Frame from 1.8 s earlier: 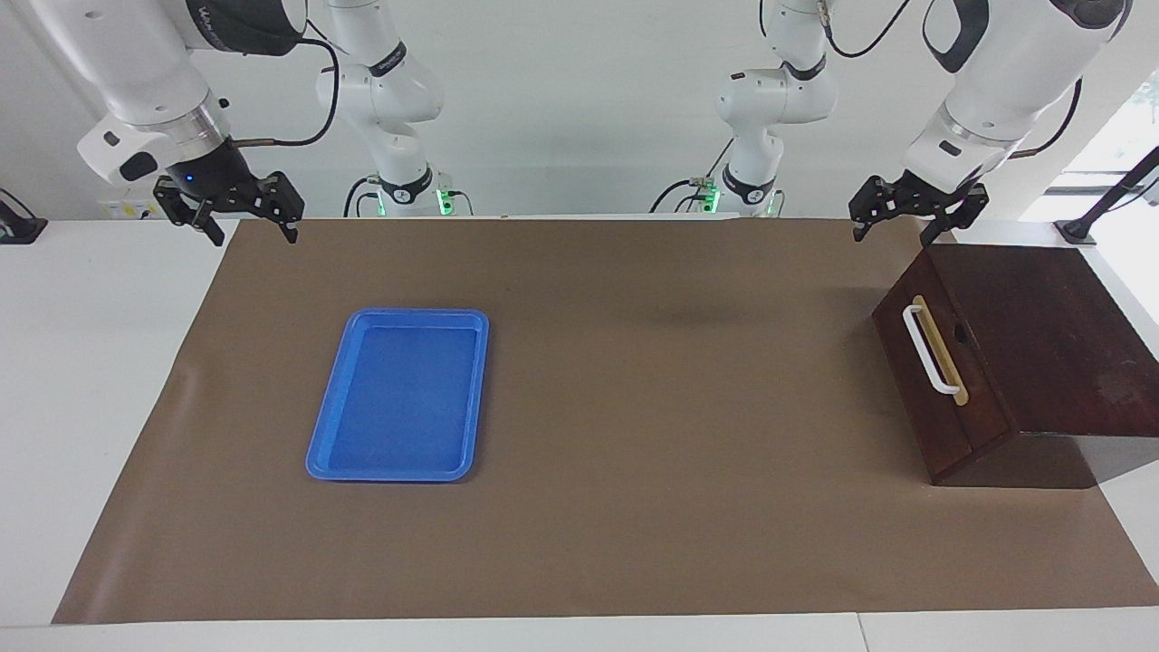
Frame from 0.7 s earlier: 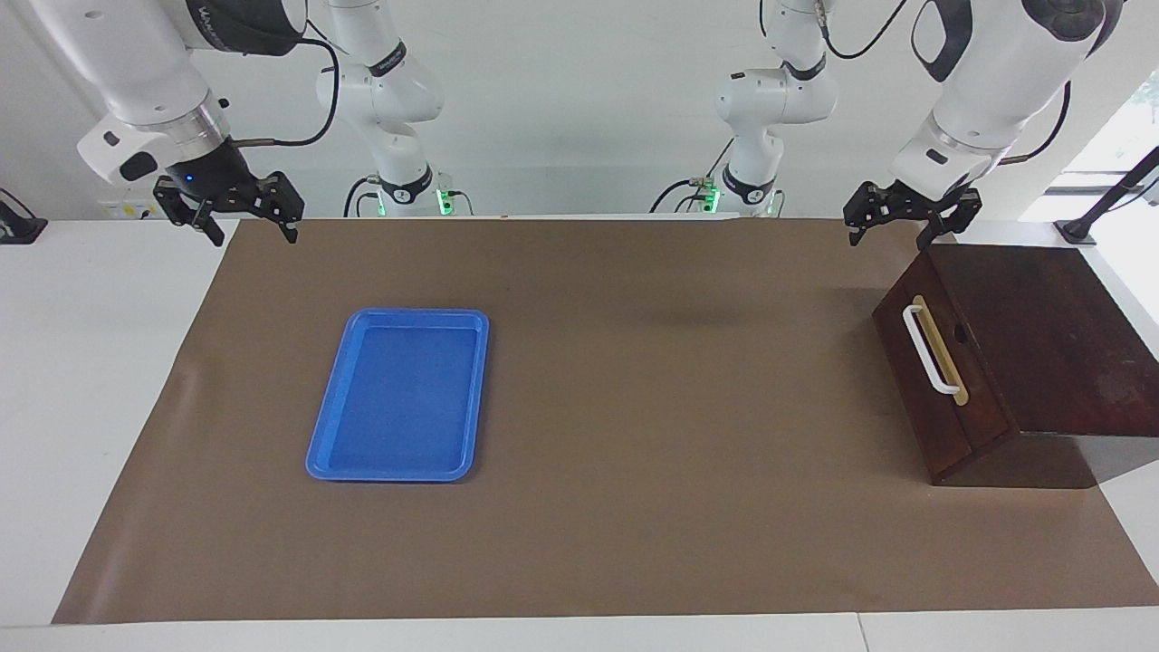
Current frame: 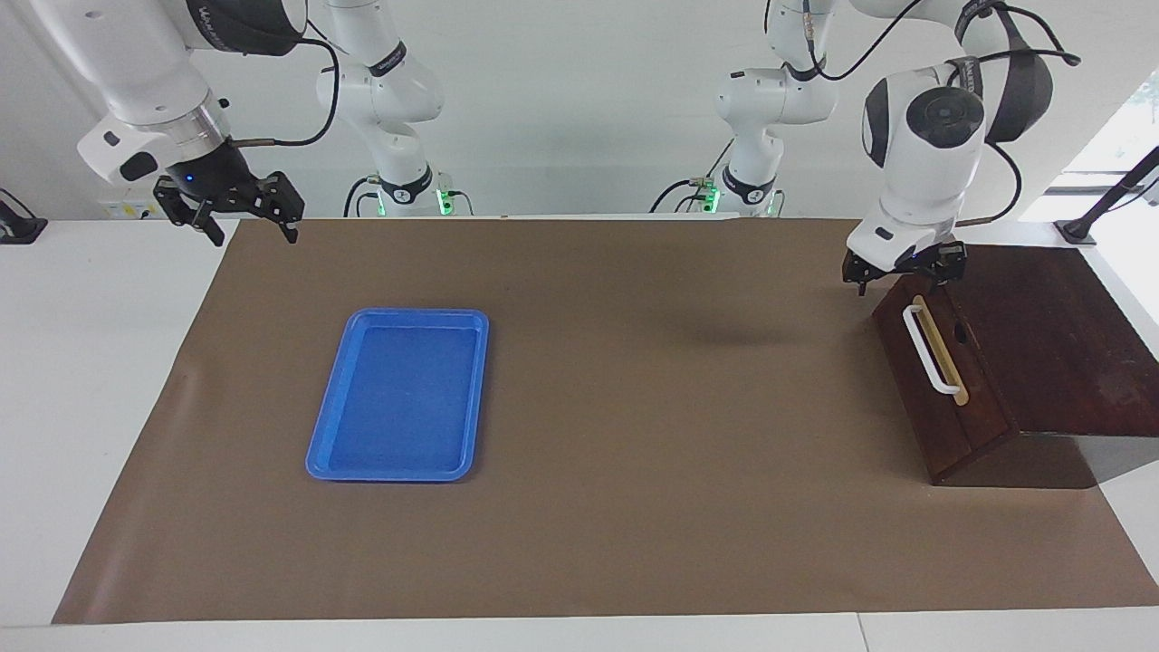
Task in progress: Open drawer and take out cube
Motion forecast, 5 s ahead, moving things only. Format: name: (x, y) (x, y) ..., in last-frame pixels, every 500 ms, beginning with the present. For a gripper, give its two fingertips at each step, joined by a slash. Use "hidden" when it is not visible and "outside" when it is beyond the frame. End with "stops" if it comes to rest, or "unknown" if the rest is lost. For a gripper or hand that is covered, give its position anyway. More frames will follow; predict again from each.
wooden drawer with white handle: (1011, 357) (1011, 357) (1011, 357) (1011, 357) (1011, 357) (1006, 357) (994, 357) (967, 357) (947, 355) stops
yellow cube: hidden hidden hidden hidden hidden hidden (974, 350) (949, 350) (929, 348) stops
robot's left gripper: (865, 292)/(928, 290) (862, 329)/(922, 323) (869, 354)/(928, 351) (879, 360)/(939, 355) (883, 366)/(943, 360) (876, 368)/(935, 362) (859, 368)/(918, 364) (829, 362)/(887, 359) (797, 356)/(854, 355) (795, 354)/(853, 352) (815, 355)/(873, 352)

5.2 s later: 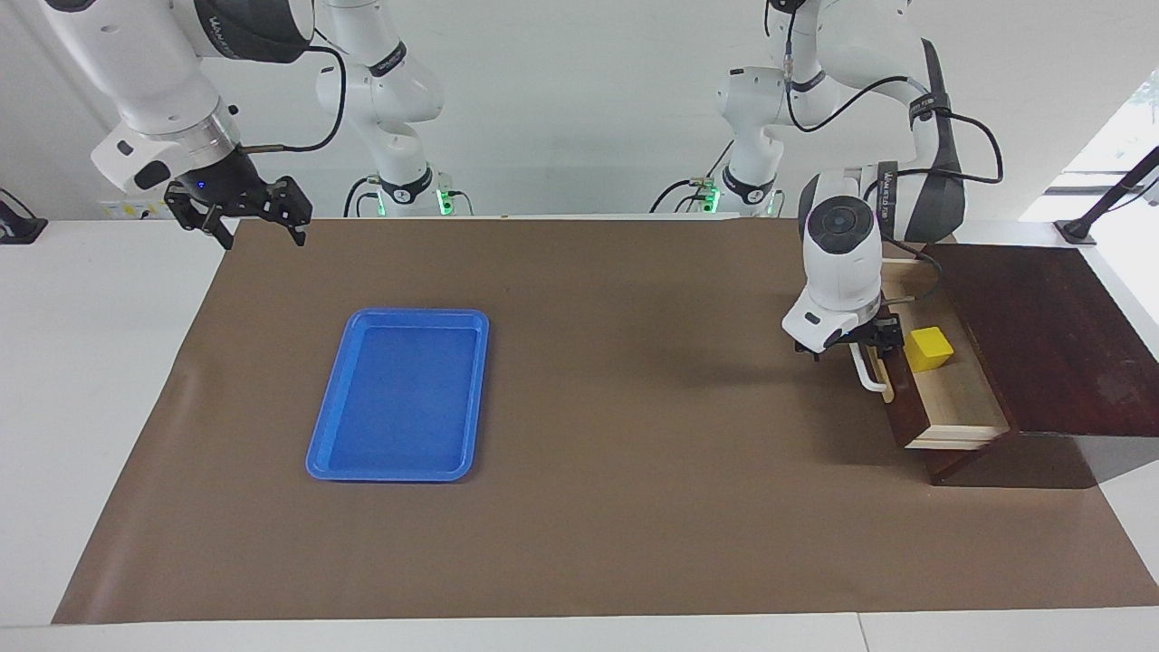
robot's left gripper: (821, 357)/(879, 353) (815, 363)/(873, 360) (810, 362)/(867, 361) (803, 362)/(860, 361) (792, 361)/(849, 360) (787, 356)/(844, 355) (794, 335)/(855, 332) (891, 306)/(934, 278) (938, 324)/(938, 279) (959, 335)/(929, 290) (944, 364)/(911, 319)

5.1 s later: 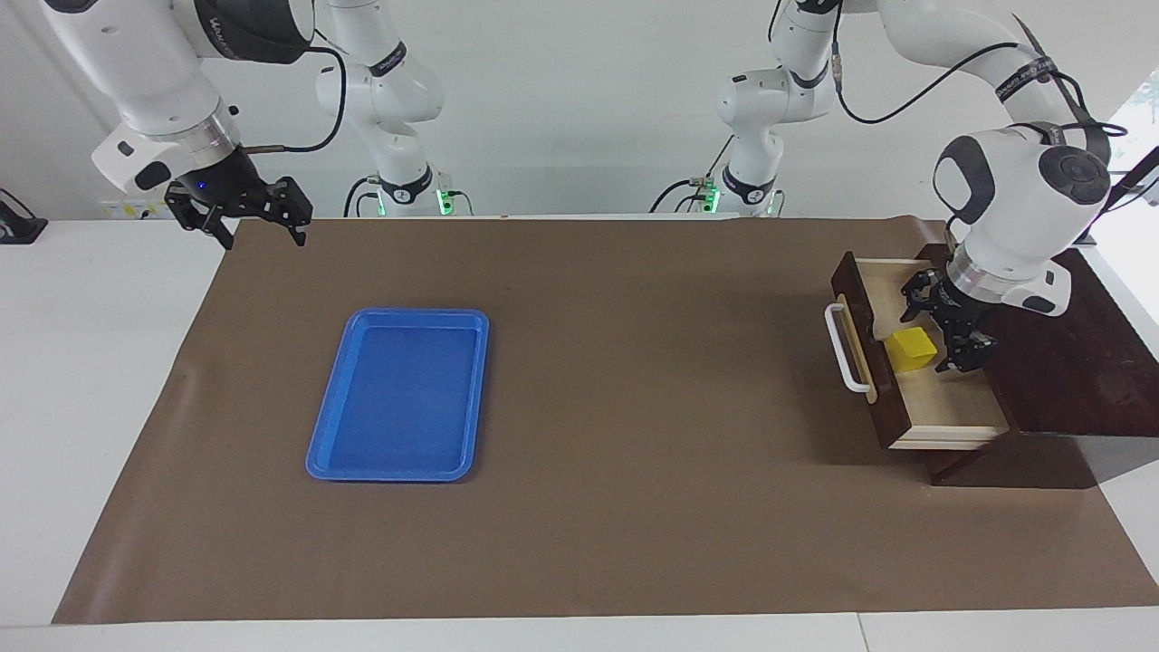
yellow cube: (911, 348) (911, 348) (911, 348) (911, 348) (911, 348) (909, 351) (912, 339) (890, 305) (753, 291) (693, 289) (675, 290)
robot's left gripper: (943, 366)/(910, 322) (946, 371)/(909, 329) (951, 372)/(913, 330) (948, 371)/(910, 329) (940, 371)/(905, 328) (929, 364)/(910, 339) (946, 355)/(925, 329) (907, 321)/(892, 293) (754, 308)/(753, 280) (704, 307)/(701, 279) (690, 306)/(683, 278)
robot's right gripper: (231, 244)/(298, 241) (231, 244)/(298, 241) (231, 244)/(299, 241) (231, 244)/(299, 241) (231, 244)/(299, 241) (231, 244)/(299, 241) (231, 244)/(299, 241) (249, 244)/(312, 243) (334, 242)/(375, 255) (454, 265)/(480, 296) (549, 278)/(566, 316)

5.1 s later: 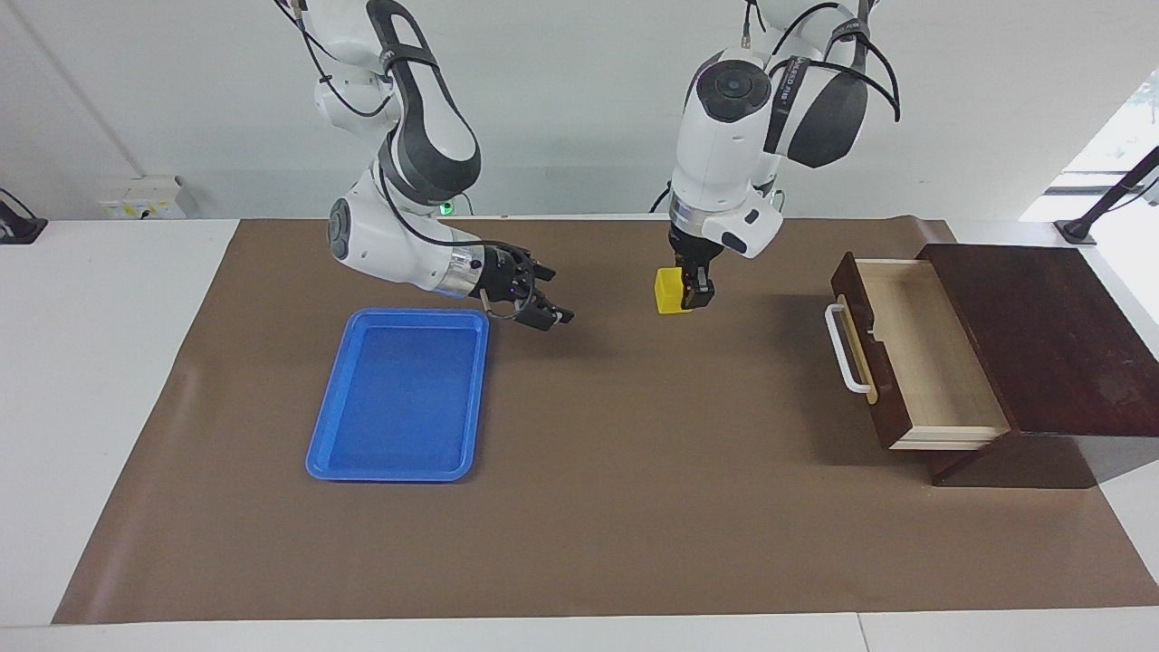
yellow cube: (674, 290) (673, 292) (672, 295) (670, 295) (670, 295) (669, 295) (668, 293) (666, 293) (666, 295) (652, 306) (527, 368)
robot's left gripper: (690, 306)/(683, 278) (690, 307)/(682, 279) (689, 310)/(680, 283) (689, 310)/(680, 283) (688, 310)/(679, 283) (688, 310)/(679, 283) (687, 310)/(678, 282) (686, 310)/(678, 283) (687, 311)/(677, 279) (702, 299)/(684, 253) (710, 304)/(695, 257)
robot's right gripper: (554, 279)/(571, 317) (611, 294)/(621, 336) (632, 285)/(640, 330) (650, 281)/(660, 325) (654, 281)/(663, 326) (664, 278)/(673, 323) (669, 290)/(674, 319) (668, 292)/(674, 320) (669, 292)/(674, 320) (657, 302)/(660, 331) (532, 365)/(528, 396)

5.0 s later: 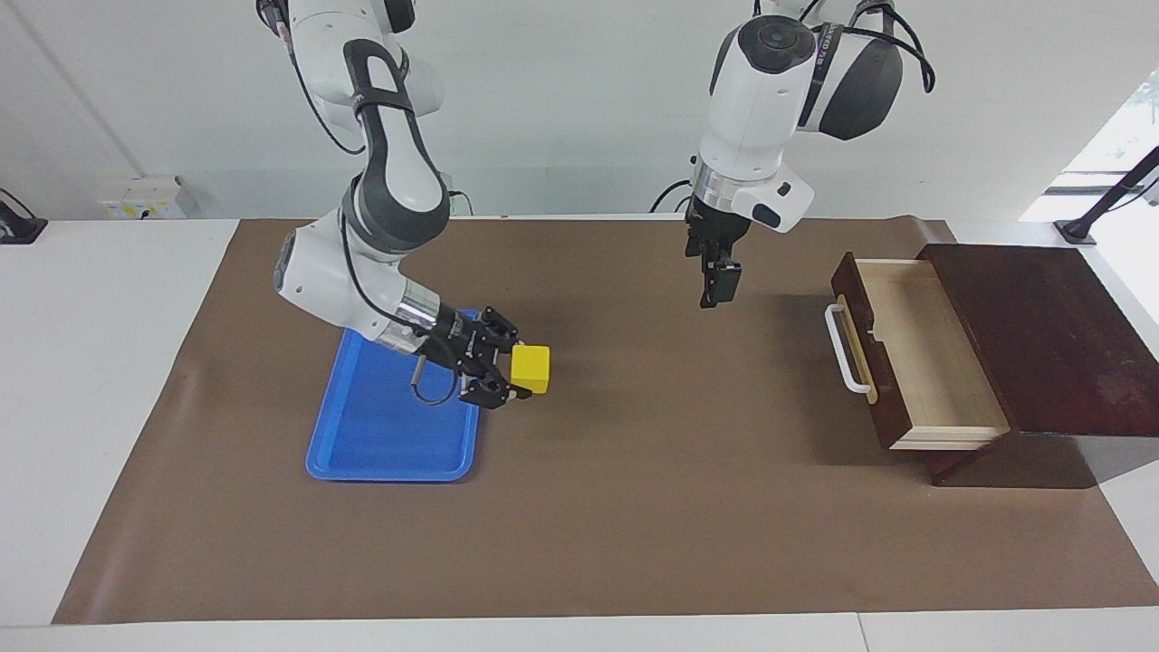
wooden drawer with white handle: (929, 355) (929, 355) (929, 355) (929, 355) (929, 355) (931, 355) (948, 355) (995, 357) (1011, 357) stops
yellow cube: (529, 368) (464, 390) (440, 404) (433, 410) (433, 413) stops
robot's left gripper: (710, 304)/(695, 257) (741, 319)/(725, 272) (762, 323)/(747, 277) (766, 325)/(751, 280) (801, 343)/(786, 299) (840, 358)/(827, 316) (877, 357)/(864, 315) (947, 355)/(927, 314) (956, 353)/(936, 313) (932, 327)/(925, 286) (872, 288)/(909, 261)
robot's right gripper: (535, 363)/(531, 395) (470, 384)/(466, 414) (447, 400)/(444, 429) (438, 408)/(437, 436) (440, 411)/(440, 437) (440, 412)/(440, 438) (436, 403)/(435, 447) (438, 403)/(435, 449) (420, 379)/(421, 427) (357, 304)/(383, 338) (280, 261)/(337, 268)

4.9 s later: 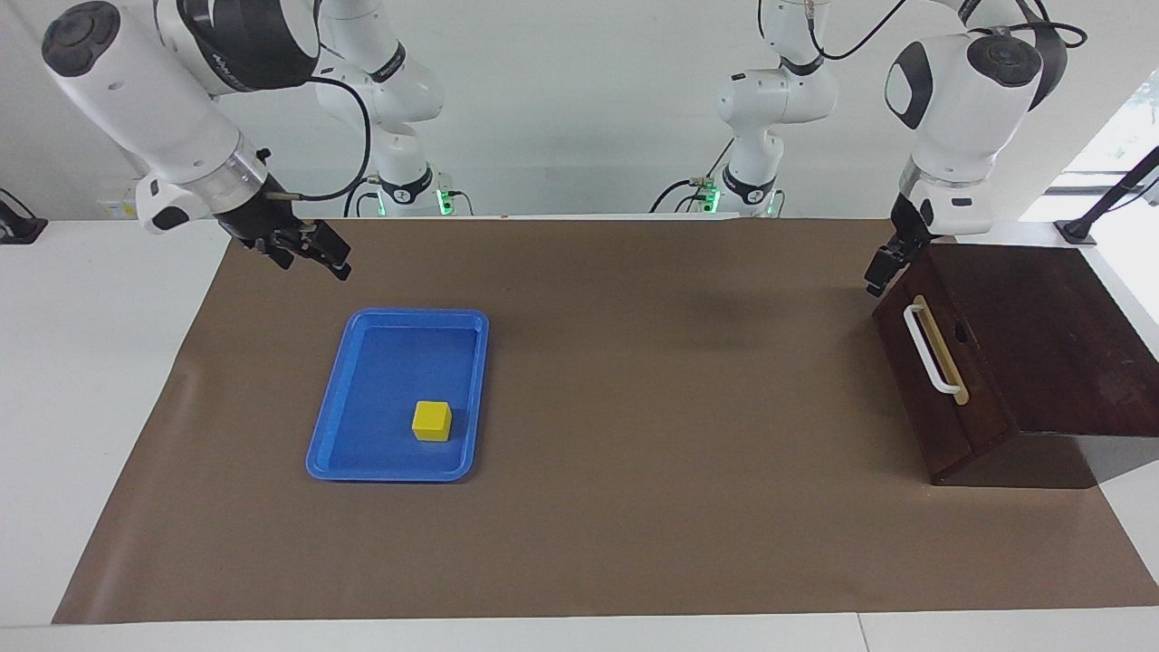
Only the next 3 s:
robot's left gripper: (878, 292)/(909, 261) (887, 260)/(933, 244) (889, 254)/(936, 240) (876, 264)/(928, 255) (880, 251)/(937, 244) (872, 249)/(929, 243) (870, 241)/(928, 235)
robot's right gripper: (292, 265)/(345, 276) (247, 227)/(315, 221) (246, 229)/(314, 219) (239, 229)/(307, 220) (226, 227)/(294, 219) stops

